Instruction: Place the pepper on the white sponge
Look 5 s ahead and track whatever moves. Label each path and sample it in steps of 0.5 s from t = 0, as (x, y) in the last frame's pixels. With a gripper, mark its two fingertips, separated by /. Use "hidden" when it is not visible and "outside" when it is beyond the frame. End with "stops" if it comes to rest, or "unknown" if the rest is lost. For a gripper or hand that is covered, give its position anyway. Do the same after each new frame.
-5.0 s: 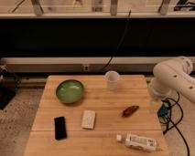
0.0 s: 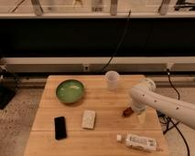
dark red pepper: (130, 111) (129, 111) (127, 112) (125, 112) (124, 113) (122, 113) (120, 113) (119, 114) (117, 114) (115, 114) (114, 115)
white robot gripper: (142, 124)/(132, 110) (139, 123)/(130, 111) (136, 123)/(128, 111) (133, 123)/(125, 111) (131, 122)/(123, 112) (128, 122)/(121, 112) (125, 122)/(119, 113) (122, 121)/(117, 113) (120, 121)/(115, 113) (117, 121)/(112, 114) (114, 120)/(110, 114)

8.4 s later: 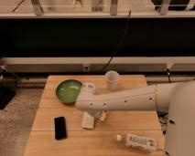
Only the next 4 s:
dark red pepper: (102, 115) (98, 115) (94, 116) (91, 117) (89, 118) (88, 119) (87, 119) hidden hidden
white robot gripper: (104, 120)/(99, 115) (100, 121)/(94, 115) (96, 122)/(90, 117) (93, 123)/(87, 118) (92, 124)/(85, 119) (91, 124)/(85, 119) (91, 124)/(84, 120) (90, 125)/(84, 120) (90, 125)/(82, 120)

